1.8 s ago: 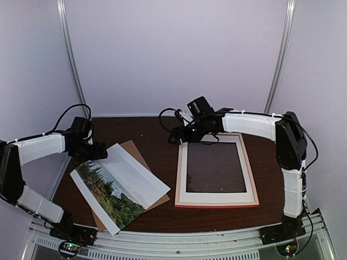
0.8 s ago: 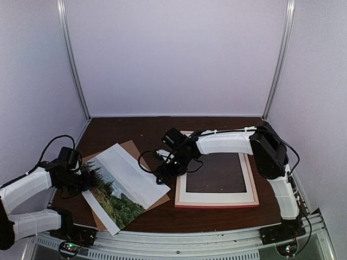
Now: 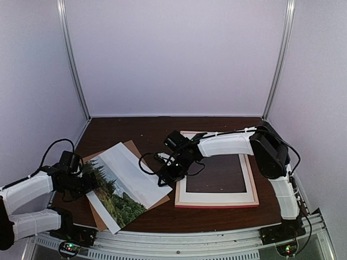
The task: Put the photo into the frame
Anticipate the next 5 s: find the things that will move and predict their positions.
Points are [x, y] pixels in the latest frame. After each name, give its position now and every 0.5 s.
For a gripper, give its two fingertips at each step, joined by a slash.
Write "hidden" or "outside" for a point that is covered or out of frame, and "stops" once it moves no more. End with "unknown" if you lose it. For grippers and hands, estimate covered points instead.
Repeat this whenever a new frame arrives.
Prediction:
landscape photo: [119, 183] [121, 183] [122, 182] [124, 180] [141, 167] [166, 151] [166, 153] [157, 157] [151, 160] [148, 162] [146, 163]
robot's left gripper: [85, 194]/[100, 185] [87, 193]/[101, 184] [88, 192]/[103, 184] [88, 192]/[103, 184] [80, 183]/[98, 177] [89, 168]/[107, 163] [123, 157]/[139, 148] [140, 147]/[153, 136] [153, 147]/[165, 136] [160, 147]/[173, 139] [160, 145]/[171, 142]
robot's right gripper: [159, 186]/[167, 183] [161, 185]/[167, 184] [164, 185]/[166, 185] [165, 184]/[165, 184] [175, 165]/[175, 165] [202, 142]/[202, 142] [185, 154]/[185, 154] [171, 161]/[171, 161] stops

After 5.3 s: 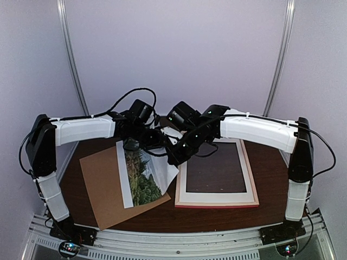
landscape photo: [145, 164] [146, 164] [147, 164] [153, 153] [177, 125] [203, 133] [208, 156] [212, 164] stops
robot's left gripper: [162, 146]/[169, 144] [165, 146]/[168, 146] [167, 146]/[167, 146] [165, 136]/[165, 136] [179, 103]/[179, 103] [187, 113]/[187, 113] [180, 158]/[180, 158] [184, 158]/[184, 158] [188, 157]/[189, 155] [186, 158]/[189, 155] [186, 165]/[188, 164]
robot's right gripper: [170, 163]/[170, 163] [169, 164]/[169, 164] [163, 166]/[171, 163] [180, 152]/[195, 147] [224, 135]/[239, 136] [256, 125]/[272, 129] [253, 134]/[268, 137] [250, 138]/[266, 141] [249, 139]/[265, 142] [247, 142]/[263, 145] [247, 141]/[262, 145]

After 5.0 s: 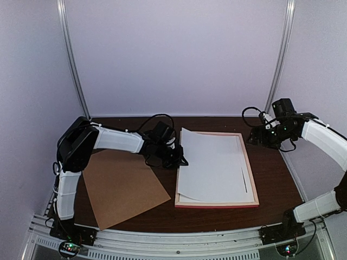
landscape photo: [212, 165] [215, 164] [218, 156] [224, 150] [230, 145] [231, 146] [224, 159] [219, 163] [217, 164] stops
robot's left gripper: [187, 165]/[188, 164] [193, 157]/[193, 157] [199, 143]/[199, 143] [205, 123]/[205, 123] [222, 105]/[222, 105] [217, 143]/[217, 143] [202, 159]/[202, 159] [196, 162]/[196, 162] [193, 164]/[193, 164] stops
robot's right gripper: [247, 141]/[262, 145] [247, 142]/[262, 146] [247, 143]/[262, 146] [249, 142]/[265, 145] [270, 127]/[286, 133] [270, 127]/[286, 134] [267, 131]/[283, 137] [263, 141]/[279, 148] [258, 146]/[275, 151] stops

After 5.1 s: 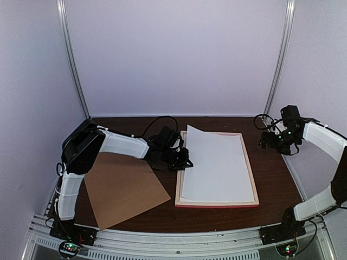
robot's left gripper: [192, 165]/[192, 165] [191, 166]/[193, 165] [188, 168]/[195, 165] [185, 168]/[195, 164] [181, 162]/[192, 159] [171, 160]/[183, 159] [166, 159]/[178, 158] [171, 166]/[181, 165] [174, 171]/[183, 170] [149, 164]/[162, 165] [97, 162]/[115, 163]
robot's right gripper: [258, 146]/[275, 151] [257, 146]/[275, 151] [257, 146]/[274, 151] [253, 147]/[270, 151] [249, 148]/[267, 151] [240, 156]/[258, 158] [238, 160]/[255, 162] [237, 163]/[250, 165] [232, 165]/[246, 165] [223, 150]/[241, 147] [165, 168]/[182, 158]

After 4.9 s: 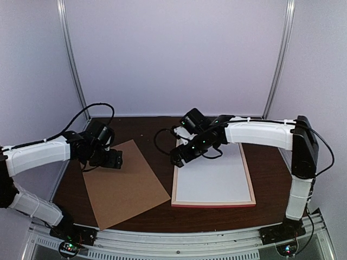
brown backing board: [120, 181] [120, 181] [120, 181] [121, 181] [123, 177] [123, 170] [122, 166] [122, 162] [119, 157] [119, 156] [123, 153]
robot's left gripper: [103, 161]/[122, 162] [81, 182]/[98, 176] [86, 193]/[101, 185] [88, 190]/[102, 182] [89, 183]/[101, 175] [90, 167]/[100, 159] [91, 161]/[100, 153] [92, 152]/[99, 145] [97, 142]/[102, 137] [97, 136]/[102, 129] [103, 134]/[109, 127]
robot's right gripper: [172, 163]/[190, 154] [146, 187]/[162, 178] [143, 184]/[160, 177] [140, 183]/[157, 177] [142, 180]/[160, 175] [143, 179]/[161, 175] [143, 179]/[161, 175] [143, 178]/[159, 175] [135, 179]/[149, 179] [135, 178]/[149, 180] [146, 164]/[160, 168]

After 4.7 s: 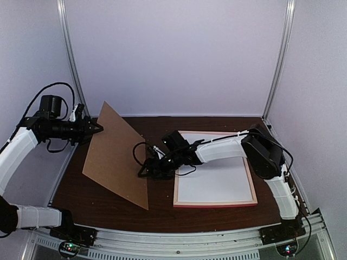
brown backing board: [120, 155] [125, 152] [133, 149] [139, 147] [151, 148] [162, 152] [168, 155] [169, 157] [177, 156] [192, 145] [210, 137]
robot's left gripper: [98, 136]/[103, 129] [108, 132]/[115, 124] [122, 128]/[128, 121] [132, 130]/[138, 124] [137, 133]/[143, 129] [134, 134]/[141, 130] [133, 136]/[141, 133] [130, 144]/[141, 141] [125, 149]/[136, 146] [127, 151]/[138, 147] [134, 155]/[144, 149]
robot's right gripper: [140, 174]/[154, 178] [147, 150]/[162, 155] [140, 122]/[154, 131] [136, 110]/[148, 121] [140, 114]/[154, 122] [160, 124]/[170, 127] [176, 135]/[182, 136] [182, 138]/[185, 139] [187, 136]/[187, 136] [200, 128]/[200, 128] [229, 118]/[229, 118]

